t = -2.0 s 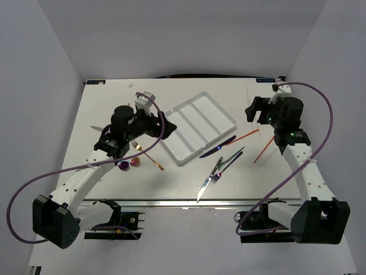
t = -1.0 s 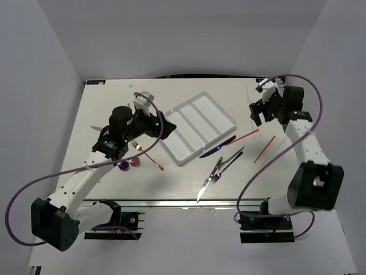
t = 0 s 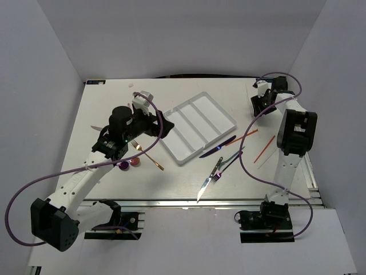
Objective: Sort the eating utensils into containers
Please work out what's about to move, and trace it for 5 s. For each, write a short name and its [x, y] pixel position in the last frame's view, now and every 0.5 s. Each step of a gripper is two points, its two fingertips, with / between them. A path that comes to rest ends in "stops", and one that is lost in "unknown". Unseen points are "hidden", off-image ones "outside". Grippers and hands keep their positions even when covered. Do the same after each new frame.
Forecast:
white chopstick: [256, 119] [253, 120] [253, 120] [254, 120] [259, 119] [240, 107] [212, 103] [211, 107] [214, 111] [217, 113] [217, 113]
white chopstick: [249, 100] [249, 100] [249, 100] [249, 100] [243, 101] stops
robot's right gripper: [255, 116]/[263, 112] [253, 116]/[261, 113] [253, 118]/[260, 116] [256, 119]/[259, 118] [260, 118]/[260, 118] [254, 105]/[254, 105] [208, 102]/[208, 102] [210, 110]/[210, 110] [215, 112]/[215, 112] [212, 114]/[216, 111] [224, 112]/[231, 108]

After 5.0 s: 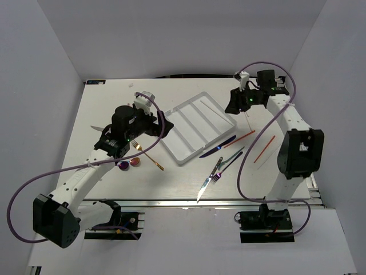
robot's left gripper: [157, 118]/[173, 124] [158, 122]/[173, 128] [163, 125]/[177, 130] [173, 131]/[186, 136] [209, 143]/[218, 154] [244, 130]/[253, 141] [245, 131]/[252, 140] [245, 130]/[251, 139] [244, 135]/[250, 143] [247, 140]/[248, 141] [248, 140]/[248, 141]
robot's right gripper: [225, 111]/[231, 108] [231, 114]/[238, 109] [243, 118]/[251, 114] [247, 125]/[254, 121] [252, 112]/[258, 106] [269, 103]/[276, 97] [274, 104]/[281, 98] stops

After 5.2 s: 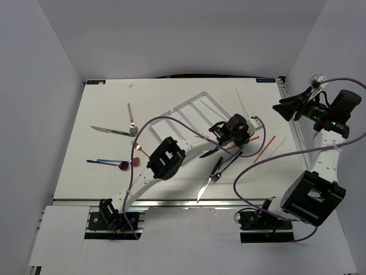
orange chopstick: [242, 143] [245, 139] [236, 125] [220, 108] [212, 101] [208, 101] [210, 109] stops
robot's left gripper: [248, 140]/[248, 141] [250, 136]/[251, 137] [245, 126]/[245, 126] [221, 101]/[222, 101] [206, 90]/[207, 90] [204, 97]/[204, 96] [207, 102]/[207, 102] [206, 109]/[213, 104] [203, 98]/[216, 97] [169, 125]/[182, 135] [160, 132]/[174, 143]
robot's right gripper: [273, 105]/[280, 100] [273, 105]/[280, 100] [273, 105]/[280, 100] [273, 106]/[280, 101] [273, 106]/[280, 101] [273, 106]/[280, 101] [273, 106]/[280, 101] [272, 109]/[278, 104] [247, 148]/[249, 132] [261, 157]/[256, 141] [262, 153]/[259, 146]

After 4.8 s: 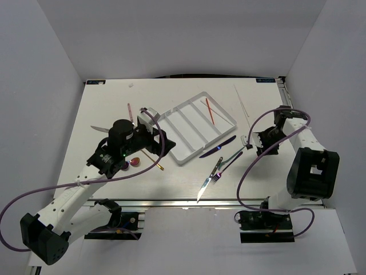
orange chopstick: [264, 149] [264, 149] [265, 149] [266, 148] [256, 124] [218, 107] [211, 110] [207, 114] stops
robot's right gripper: [263, 155]/[259, 145] [263, 154]/[260, 148] [263, 153]/[262, 150] [261, 150]/[261, 150] [252, 124]/[252, 124] [215, 104]/[215, 104] [211, 108]/[213, 107] [218, 113]/[225, 103] [261, 159]/[261, 144] [269, 160]/[267, 148] [268, 154]/[268, 153]

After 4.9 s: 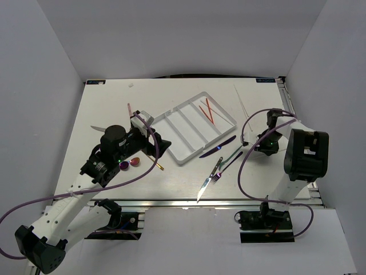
white chopstick: [269, 153] [264, 150] [227, 129] [214, 106] [213, 111] [216, 114] stops
white chopstick: [245, 114] [245, 114] [245, 114] [245, 114] [245, 114] [245, 114] [245, 114] [245, 114] [244, 113] [243, 106] [226, 111]
orange chopstick: [206, 115] [206, 115] [206, 115] [206, 115] [212, 115] [218, 114] [222, 112] stops
robot's right gripper: [268, 155]/[268, 153] [262, 150]/[262, 150] [223, 124]/[223, 124] [209, 99]/[209, 99] [211, 110]/[216, 106] [238, 112]/[247, 109] [244, 121]/[252, 119] [249, 122]/[251, 122] [248, 123]/[249, 123] [246, 113]/[246, 113] [223, 116]/[223, 116]

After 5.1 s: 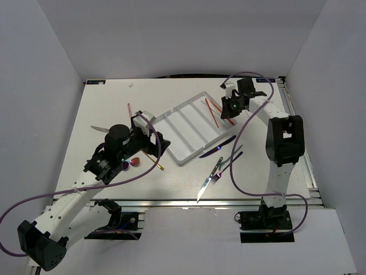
white chopstick: [241, 101] [241, 101] [241, 101] [241, 101] [242, 102] [240, 105] [226, 105] [212, 115] [210, 117] stops
robot's left gripper: [155, 131]/[170, 141] [155, 131]/[170, 141] [155, 131]/[170, 141] [155, 131]/[170, 141] [155, 131]/[170, 141] [155, 131]/[170, 141] [155, 131]/[170, 142] [155, 131]/[170, 141] [155, 131]/[171, 142] [147, 132]/[163, 137] [126, 121]/[139, 117]
robot's right gripper: [222, 118]/[222, 117] [222, 120]/[226, 118] [235, 105]/[243, 102] [242, 109]/[250, 107] [245, 109]/[246, 109] [249, 114]/[249, 114] [229, 116]/[229, 116] [220, 121]/[220, 121] [218, 116]/[222, 113] [208, 112]/[217, 98] [209, 133]/[214, 114]

